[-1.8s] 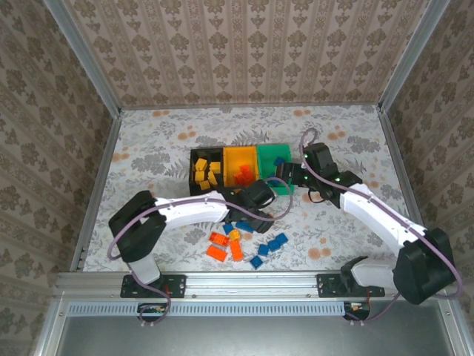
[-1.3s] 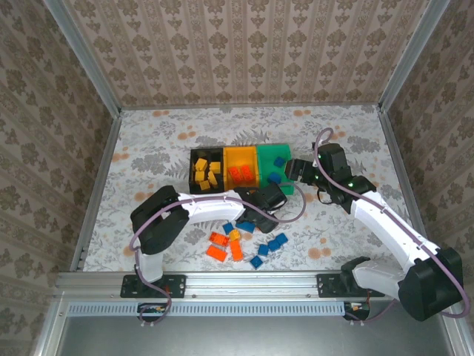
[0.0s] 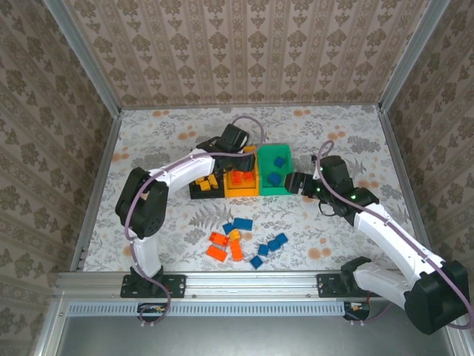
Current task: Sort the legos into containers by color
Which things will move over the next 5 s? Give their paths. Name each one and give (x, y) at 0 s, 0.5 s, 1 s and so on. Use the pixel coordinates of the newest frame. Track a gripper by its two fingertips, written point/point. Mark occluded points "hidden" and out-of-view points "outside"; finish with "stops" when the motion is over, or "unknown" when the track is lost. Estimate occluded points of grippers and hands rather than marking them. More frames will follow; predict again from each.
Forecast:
small blue brick: (256, 262) (256, 262) hidden hidden hidden hidden hidden hidden (269, 164) stops
robot's left gripper: (238, 161)/(250, 163) (231, 151)/(256, 156) (204, 188)/(230, 191) (191, 190)/(217, 190) (188, 192)/(214, 192) (187, 194)/(213, 194) (187, 197)/(213, 197) (192, 205)/(217, 205) (224, 220)/(242, 228) (231, 232)/(243, 240) (234, 230)/(245, 238)
robot's right gripper: (288, 180)/(308, 183) (264, 223)/(284, 217) (267, 262)/(281, 252) (253, 271)/(265, 259) (250, 266)/(258, 257) (256, 249)/(263, 243) (266, 171)/(274, 170) (257, 160)/(277, 159) (265, 177)/(285, 175) (270, 177)/(292, 176) (274, 177)/(295, 175)

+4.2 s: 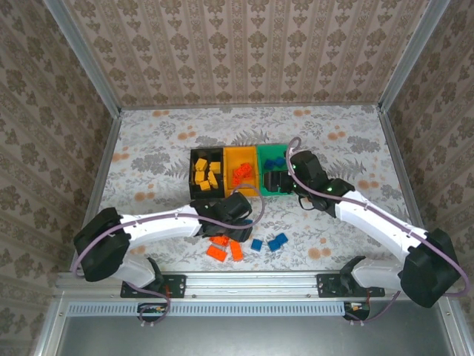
robot's left gripper: (231, 223)/(245, 231) (232, 232)/(243, 240) (235, 229)/(245, 237) (237, 224)/(243, 228) (210, 175)/(217, 176) (201, 162)/(220, 161) (196, 168)/(221, 166) (184, 189)/(208, 185) (181, 192)/(206, 188) (185, 201)/(210, 198) (200, 214)/(224, 218)
robot's right gripper: (268, 177)/(288, 175) (272, 178)/(293, 176) (274, 178)/(296, 176) (276, 176)/(298, 175) (276, 177)/(298, 176) (270, 189)/(289, 187) (242, 227)/(259, 216) (240, 225)/(252, 215) (245, 216)/(252, 211) (268, 167)/(277, 165) (262, 160)/(281, 158)

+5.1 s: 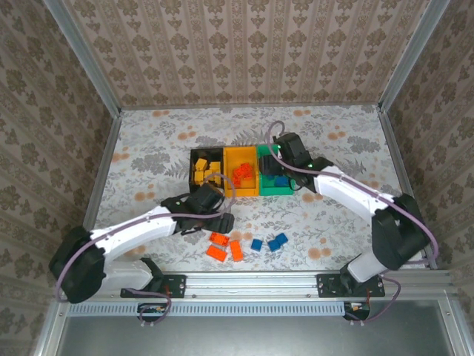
robot's left gripper: (205, 216)/(228, 222) (221, 217)/(236, 223) (224, 223)/(235, 229) (237, 210)/(245, 214) (265, 160)/(274, 163) (263, 151)/(286, 158) (224, 201)/(248, 210) (207, 223)/(232, 233) (205, 233)/(229, 244) (206, 237)/(230, 247) (214, 233)/(236, 243)
robot's right gripper: (264, 162)/(283, 160) (274, 168)/(295, 167) (279, 170)/(300, 170) (290, 174)/(312, 175) (298, 179)/(320, 182) (299, 180)/(321, 182) (295, 185)/(317, 187) stops

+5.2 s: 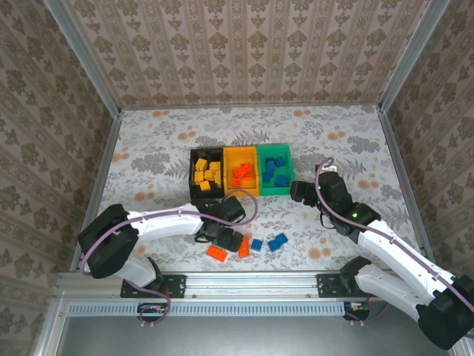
robot's left gripper: (211, 235)/(233, 244) (211, 238)/(226, 245) (225, 193)/(241, 199) (230, 166)/(250, 171) (226, 180)/(251, 190) (230, 234)/(252, 249) (239, 242)/(257, 256) (238, 245)/(246, 252) (237, 213)/(245, 217) (240, 164)/(250, 167) (229, 145)/(255, 149)
robot's right gripper: (296, 184)/(318, 186) (296, 184)/(319, 186) (296, 184)/(319, 186) (297, 183)/(320, 186) (298, 184)/(321, 187) (299, 185)/(321, 188) (299, 185)/(322, 187) (301, 184)/(323, 187) (301, 183)/(323, 186) (298, 186)/(321, 188) (278, 195)/(298, 194)

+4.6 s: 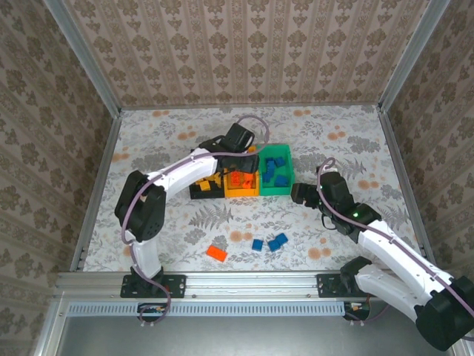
long orange brick: (216, 254) hidden hidden hidden hidden hidden (238, 182) stops
robot's left gripper: (239, 161)/(253, 164) (217, 139)/(244, 143) (174, 144)/(203, 142) (164, 142)/(191, 136) (183, 152)/(209, 149) (188, 183)/(213, 184) (206, 199)/(231, 205) (236, 218)/(256, 233) (252, 235)/(265, 250) (250, 239)/(260, 251) (252, 241)/(258, 248)
robot's right gripper: (296, 187)/(319, 189) (265, 206)/(284, 201) (212, 251)/(224, 233) (212, 257)/(218, 244) (235, 235)/(239, 229) (246, 185)/(253, 181) (232, 161)/(248, 157) (255, 177)/(275, 173) (280, 183)/(302, 183) (287, 180)/(309, 180) (289, 180)/(311, 181)

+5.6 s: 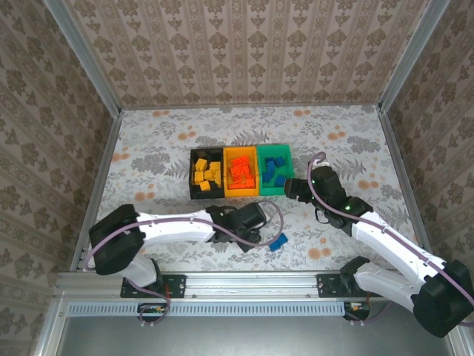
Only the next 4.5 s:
small blue brick: hidden (251, 179) hidden hidden (278, 166) (278, 166) (278, 166) (278, 166) hidden hidden
robot's left gripper: (249, 233)/(254, 239) (246, 183)/(252, 186) (272, 161)/(278, 164) (271, 155)/(293, 162) (251, 163)/(275, 176) (220, 188)/(245, 198) (213, 188)/(238, 196) (209, 190)/(234, 198) (207, 191)/(232, 198) (201, 194)/(227, 200)
robot's right gripper: (290, 182)/(312, 183) (291, 183)/(313, 185) (293, 188)/(315, 190) (295, 189)/(317, 191) (287, 203)/(307, 204) (273, 240)/(293, 234) (269, 253)/(288, 245) (261, 251)/(276, 243) (267, 249)/(275, 244) (263, 220)/(271, 216)

